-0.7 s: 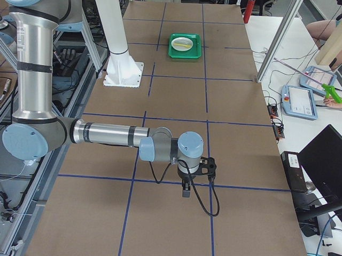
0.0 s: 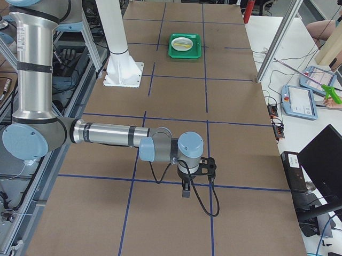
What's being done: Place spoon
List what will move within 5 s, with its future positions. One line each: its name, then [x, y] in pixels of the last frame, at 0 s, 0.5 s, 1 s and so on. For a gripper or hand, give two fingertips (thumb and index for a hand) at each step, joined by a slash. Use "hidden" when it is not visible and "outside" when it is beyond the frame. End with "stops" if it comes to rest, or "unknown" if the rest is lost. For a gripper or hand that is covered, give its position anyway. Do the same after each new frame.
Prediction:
left gripper: outside outside outside [185, 44]/[185, 42] [182, 46]/[182, 44] [180, 47]/[180, 45] [180, 47]/[180, 46] [180, 47]/[180, 46] [180, 47]/[180, 45] [181, 46]/[181, 45] [181, 50]/[181, 49]

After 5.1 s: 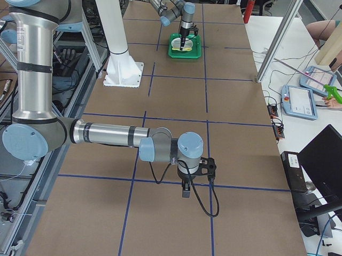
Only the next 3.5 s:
reacher stick with green handle: [315, 81] [316, 86] [315, 90] [315, 92] [316, 92] [316, 92] [318, 89] [319, 85]
human hand: [330, 98]/[324, 100] [329, 103]/[323, 107] [328, 106]/[323, 110] [328, 106]/[323, 110] [329, 103]/[324, 108] [330, 101]/[325, 106] [332, 98]/[327, 103] [332, 96]/[328, 101]

